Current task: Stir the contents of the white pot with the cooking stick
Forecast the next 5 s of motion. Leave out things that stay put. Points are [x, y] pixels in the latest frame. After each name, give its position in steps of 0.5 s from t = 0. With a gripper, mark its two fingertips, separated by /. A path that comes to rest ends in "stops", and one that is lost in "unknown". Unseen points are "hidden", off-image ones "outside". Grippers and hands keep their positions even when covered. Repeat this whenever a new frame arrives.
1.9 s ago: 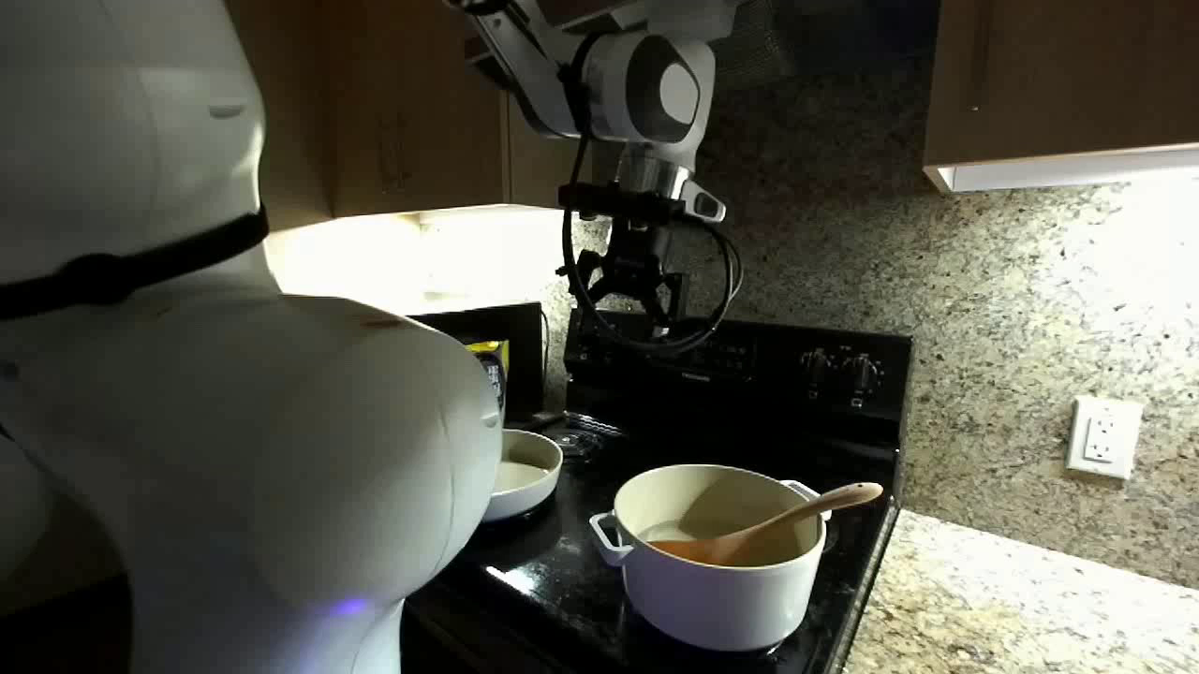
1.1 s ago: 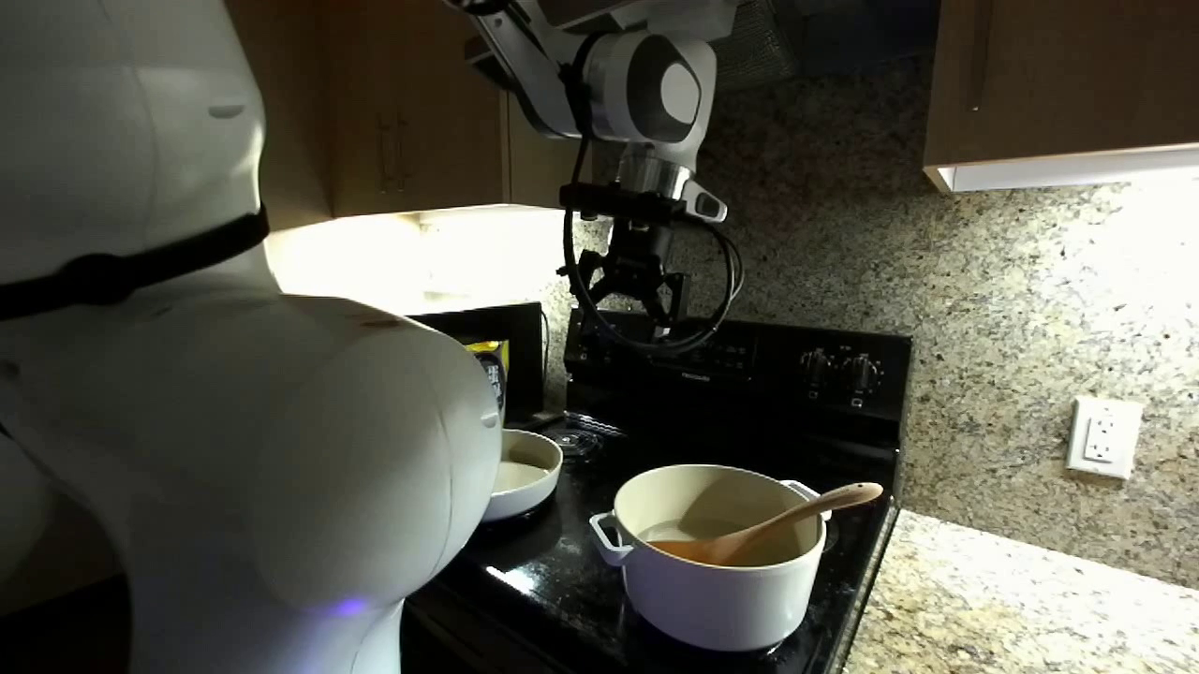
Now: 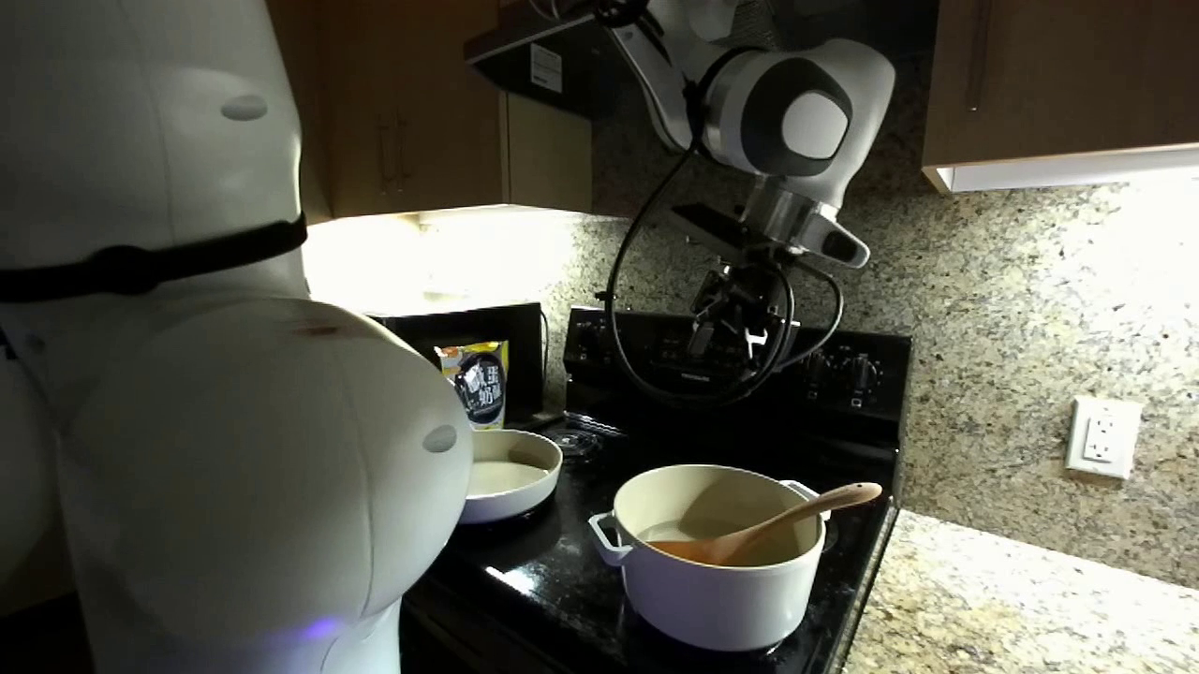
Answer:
gripper: [736, 393]/[698, 356] [739, 397]/[703, 358] [806, 431]/[766, 389] [823, 464]/[782, 422] [861, 506]/[816, 458] [847, 502]/[804, 456] [840, 529]/[805, 481] [866, 539]/[835, 485] [865, 512]/[839, 460] [877, 518]/[850, 466] [877, 517]/[853, 468]

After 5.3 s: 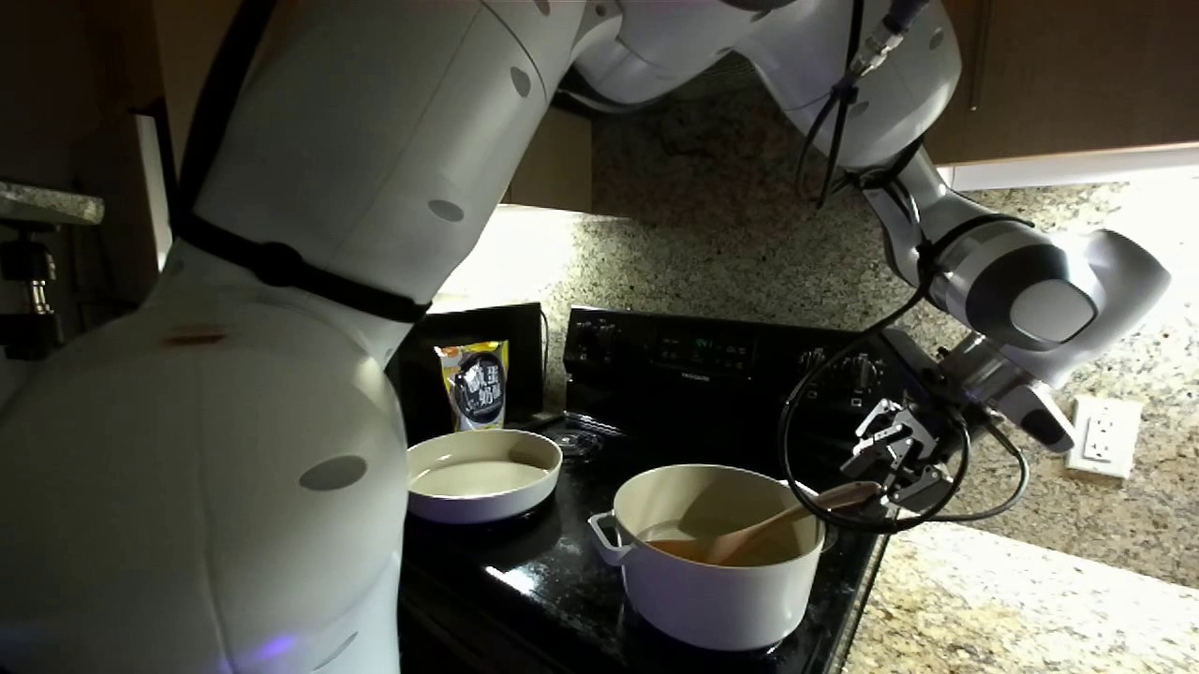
gripper: [867, 513]/[849, 477] [856, 512]/[849, 499] [858, 516]/[851, 503] [856, 514]/[847, 500] [845, 494]/[836, 480] [843, 481]/[836, 468] [855, 479]/[850, 467] [885, 473]/[879, 460] [896, 494]/[889, 481] [855, 487]/[848, 474] [858, 448]/[850, 437]

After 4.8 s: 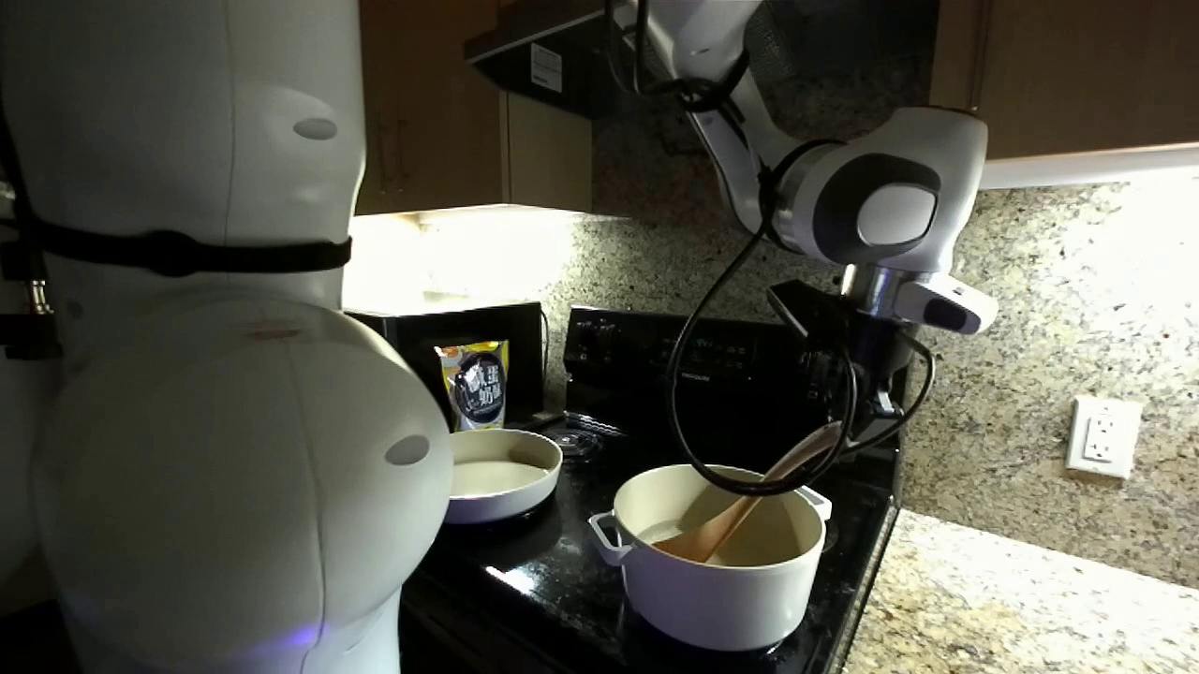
wooden cooking spatula: [738, 511] [770, 510] [778, 516] [754, 510] [739, 503] [772, 507] [796, 513] [790, 514] [770, 516] [759, 530] [759, 530]
gripper: [844, 460]/[836, 449] [884, 441]/[875, 430] [908, 448]/[897, 438] [855, 464]/[843, 455] [830, 448]/[818, 440] [873, 442]/[860, 434] [917, 451]/[903, 442] [894, 468]/[881, 459] [860, 447]/[848, 439] [859, 405]/[848, 397] [878, 406]/[867, 397]

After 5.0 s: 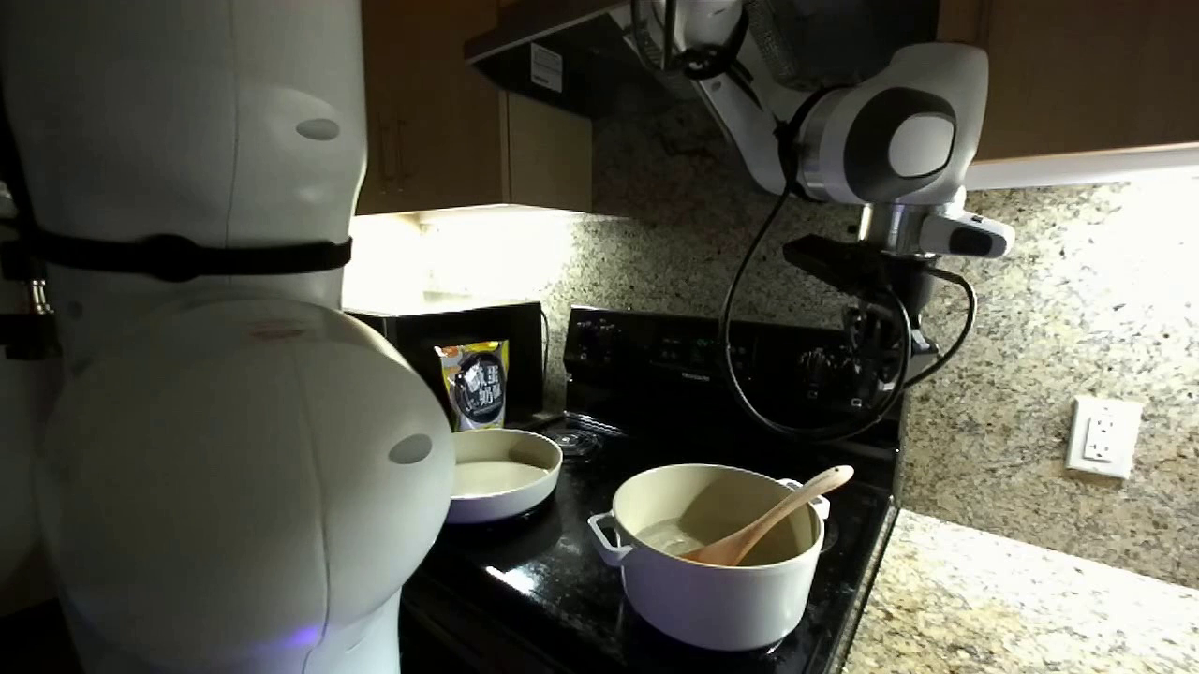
wooden cooking spatula: [759, 530] [759, 530] [759, 530] [759, 530] [760, 530] [761, 530] [759, 529] [751, 524] [750, 522] [739, 519] [728, 517]
gripper: [878, 406]/[867, 397] [873, 442]/[839, 413] [861, 445]/[819, 410] [869, 469]/[832, 439] [875, 492]/[839, 464] [866, 501]/[842, 484] [862, 506]/[836, 489] [833, 486]/[821, 480] [840, 483]/[828, 476] [840, 475]/[828, 467] [816, 467]/[804, 460]

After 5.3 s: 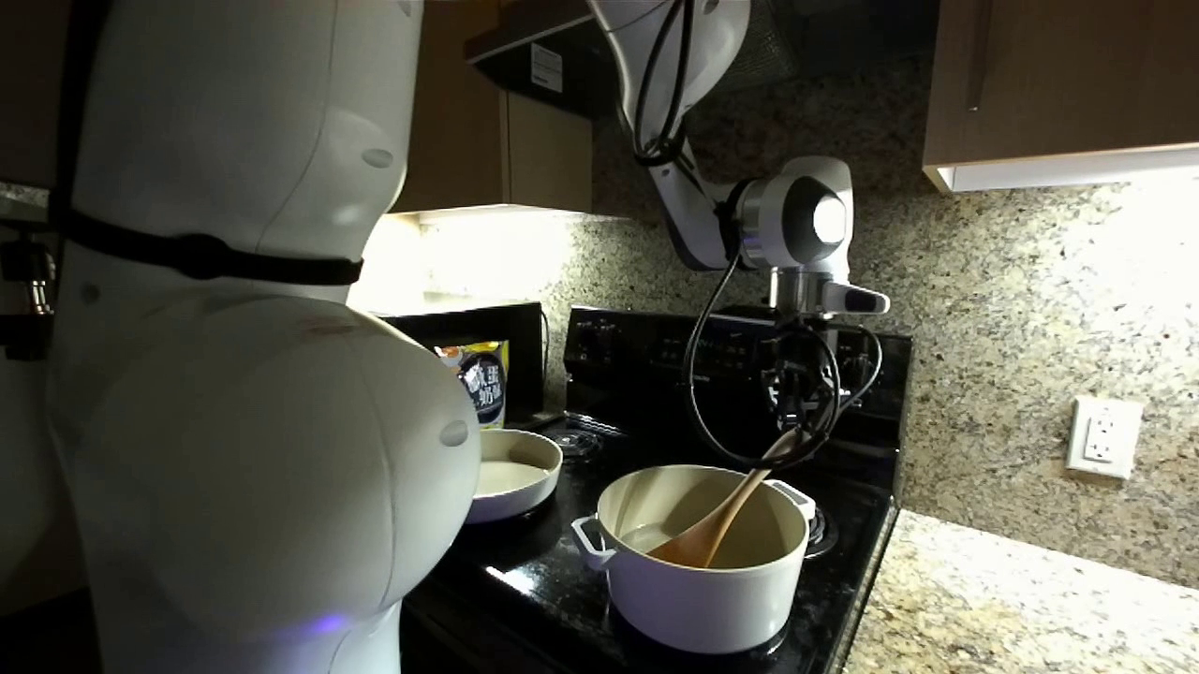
wooden cooking spatula: [721, 515] [752, 505] [785, 494] [760, 496] [747, 490] [756, 491] [773, 501] [747, 502] [741, 498] [773, 498] [771, 501]
gripper: [805, 458]/[792, 451] [849, 434]/[836, 426] [882, 419]/[869, 411] [837, 413]/[824, 405] [800, 395]/[788, 388] [840, 396]/[827, 389] [857, 414]/[842, 407] [818, 414]/[803, 408] [817, 408]/[803, 402] [860, 418]/[847, 410] [867, 428]/[854, 420]

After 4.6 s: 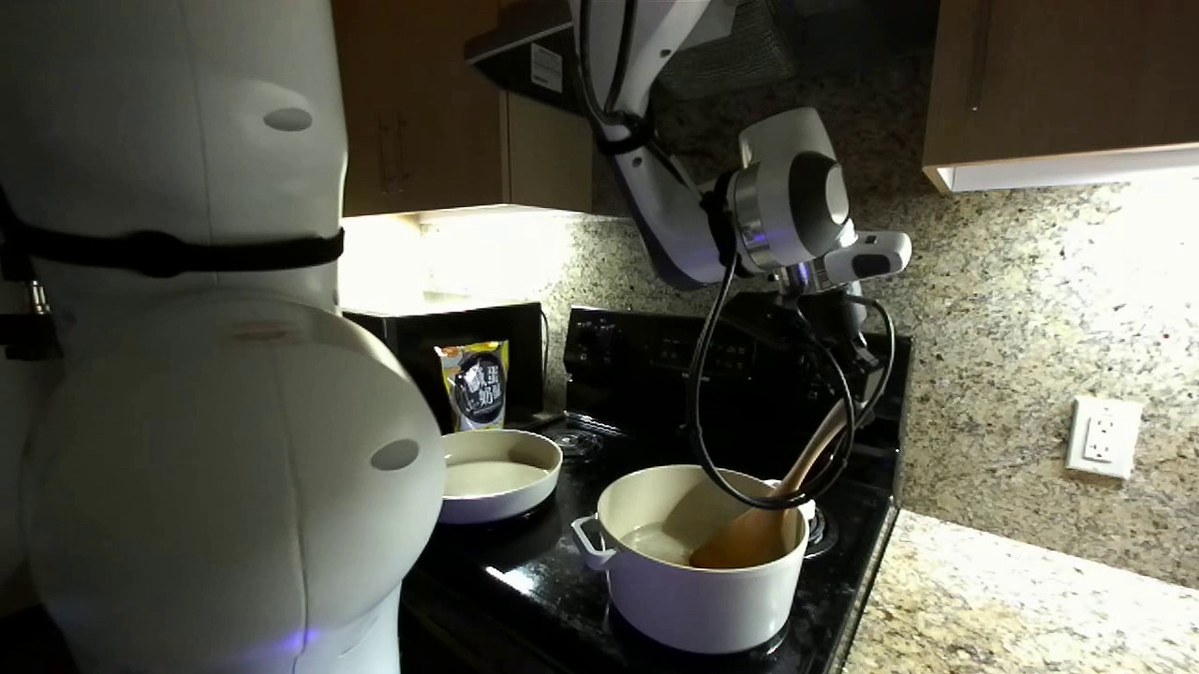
wooden cooking spatula: [777, 500] [769, 501] [751, 500] [736, 494] [764, 487] [759, 500] [716, 502] [743, 497] [752, 495] [736, 498] [735, 493]
gripper: [866, 421]/[852, 414] [865, 427]/[852, 419] [835, 413]/[822, 407] [810, 402]/[797, 397] [834, 391]/[821, 386] [837, 411]/[822, 406] [786, 416]/[773, 412] [795, 401]/[782, 398] [845, 401]/[830, 396] [822, 413]/[808, 408] [800, 398]/[786, 393]

